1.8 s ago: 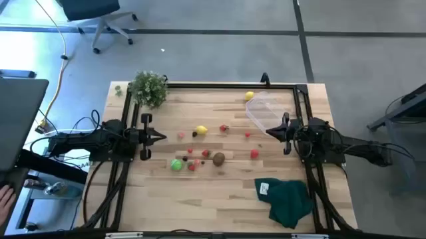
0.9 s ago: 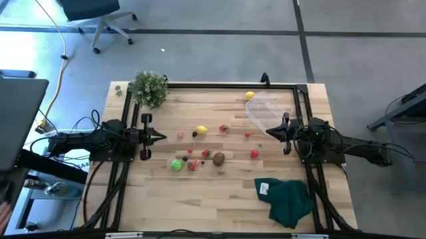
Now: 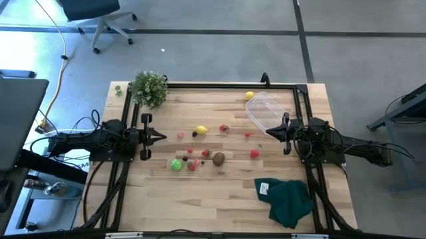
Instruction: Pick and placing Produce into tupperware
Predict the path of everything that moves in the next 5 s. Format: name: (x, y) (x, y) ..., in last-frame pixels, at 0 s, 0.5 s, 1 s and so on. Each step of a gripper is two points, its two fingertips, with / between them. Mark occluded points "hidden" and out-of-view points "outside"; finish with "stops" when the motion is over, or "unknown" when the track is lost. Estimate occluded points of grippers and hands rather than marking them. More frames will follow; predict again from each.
robot's left gripper: (167, 138)/(167, 138) (167, 138)/(167, 138) (167, 138)/(167, 138) (155, 124)/(155, 125) (144, 108)/(144, 108) (153, 111)/(153, 111) (186, 122)/(186, 122) (188, 125)/(188, 125) stops
robot's right gripper: (265, 131)/(265, 131) (265, 131)/(265, 131) (265, 131)/(265, 131) (265, 131)/(265, 131) (272, 121)/(272, 121) (291, 104)/(291, 104) (274, 104)/(274, 104) (269, 113)/(269, 113) (269, 112)/(269, 112) (260, 114)/(260, 114) (251, 118)/(251, 118)

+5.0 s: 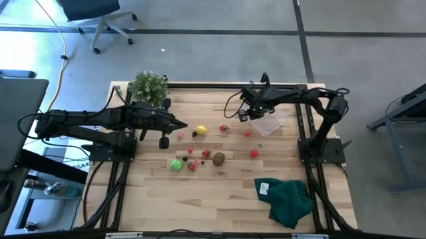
clear plastic container: (264, 115) (252, 117) (241, 120) (230, 124) (227, 127) (226, 124) (226, 122) stops
strawberry with green leaves: (224, 128) (224, 128) (223, 129) (217, 137) (215, 144) stops
small red raspberry: (248, 134) (244, 137) (241, 140) (241, 142) (242, 143) (242, 142) stops
robot's right gripper: (251, 118)/(251, 118) (236, 122)/(236, 122) (222, 115)/(222, 115) (208, 128)/(208, 128) (211, 134)/(211, 134) (219, 119)/(219, 119) (217, 112)/(217, 112) (213, 103)/(213, 103) (244, 85)/(244, 85) (267, 113)/(267, 113) (262, 102)/(262, 102)

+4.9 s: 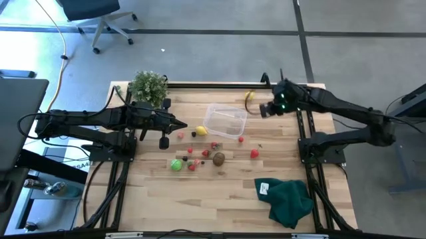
robot's right gripper: (264, 109)/(264, 109) (253, 83)/(255, 83) (251, 88)/(255, 87) (247, 92)/(255, 92) (245, 95)/(253, 96) (244, 96)/(252, 98) (243, 98)/(251, 99) (244, 95)/(251, 96) stops

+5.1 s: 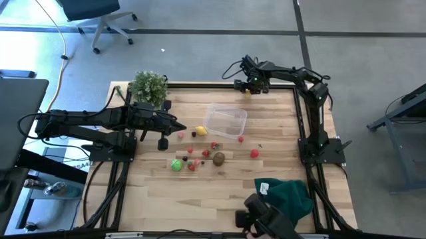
yellow lemon: (248, 93) (241, 80) (232, 89) hidden hidden hidden hidden (231, 117) stops
robot's right gripper: (242, 94)/(249, 95) (237, 83)/(243, 82) (231, 90)/(234, 84) (222, 115)/(225, 109) (223, 125)/(226, 119) (224, 125)/(227, 118) (224, 124)/(227, 117) (224, 117)/(227, 110) (249, 118)/(256, 113) (262, 139)/(262, 128) (259, 150)/(255, 141)

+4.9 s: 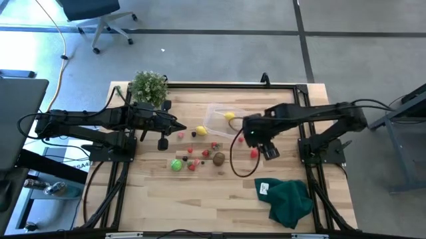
large red strawberry: (254, 153) (254, 153) (254, 153) hidden hidden hidden hidden (228, 121) (229, 100) hidden hidden
robot's right gripper: (258, 148)/(254, 138) (257, 155)/(253, 146) (256, 156)/(252, 147) (256, 157)/(252, 149) (256, 157)/(252, 150) (255, 157)/(252, 151) (243, 157)/(240, 150) (226, 124)/(226, 114) (229, 95)/(232, 86) (224, 113)/(226, 107) (222, 129)/(223, 122)

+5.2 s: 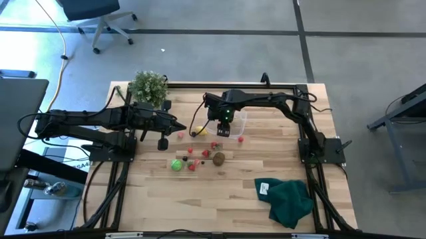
robot's right gripper: (222, 129)/(223, 123) (220, 129)/(221, 122) (217, 128)/(219, 120) (221, 127)/(222, 119) (228, 123)/(229, 115) (236, 144)/(240, 136) (222, 155)/(225, 146) (220, 159)/(223, 150) (218, 164)/(227, 161) (216, 153)/(225, 151) (215, 149)/(224, 149)

